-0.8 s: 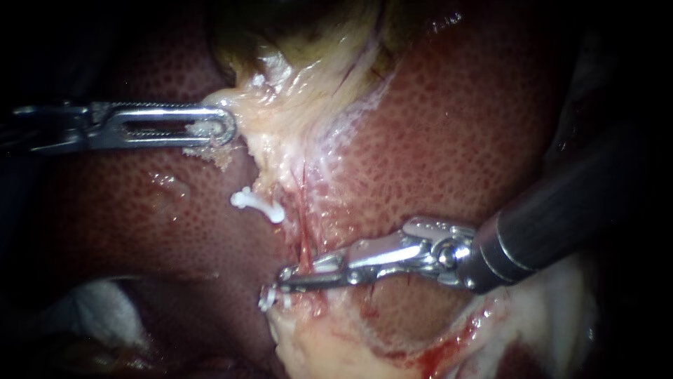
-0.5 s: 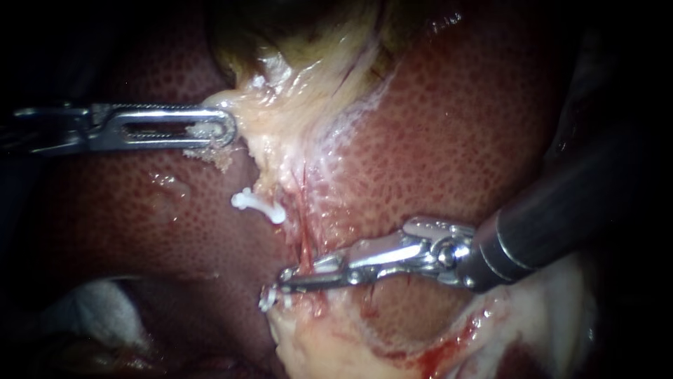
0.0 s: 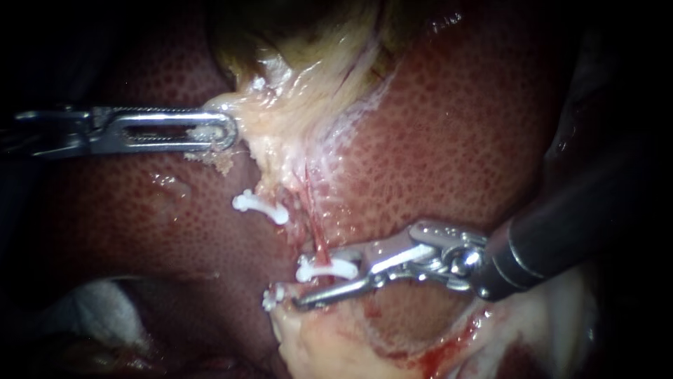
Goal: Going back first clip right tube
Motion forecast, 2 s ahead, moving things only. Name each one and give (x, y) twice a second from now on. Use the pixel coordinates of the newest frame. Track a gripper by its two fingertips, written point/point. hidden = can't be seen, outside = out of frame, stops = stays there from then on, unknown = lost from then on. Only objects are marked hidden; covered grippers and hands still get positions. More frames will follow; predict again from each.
white surgical clip: (326, 270) (319, 266) (326, 266) (334, 265) (342, 264)
white surgical clip: (261, 206) (263, 210) (280, 213) (298, 216) (316, 219)
gallbladder with pale neck: (307, 74) (307, 76) (312, 74) (317, 73) (322, 72)
left gripper: (236, 126)/(238, 134) (237, 131)/(239, 138) (261, 140)/(263, 148) (285, 149)/(287, 158) (309, 159)/(311, 167)
right gripper: (299, 262)/(294, 304) (321, 208)/(313, 252) (349, 200)/(345, 249) (377, 192)/(377, 247) (405, 184)/(409, 244)

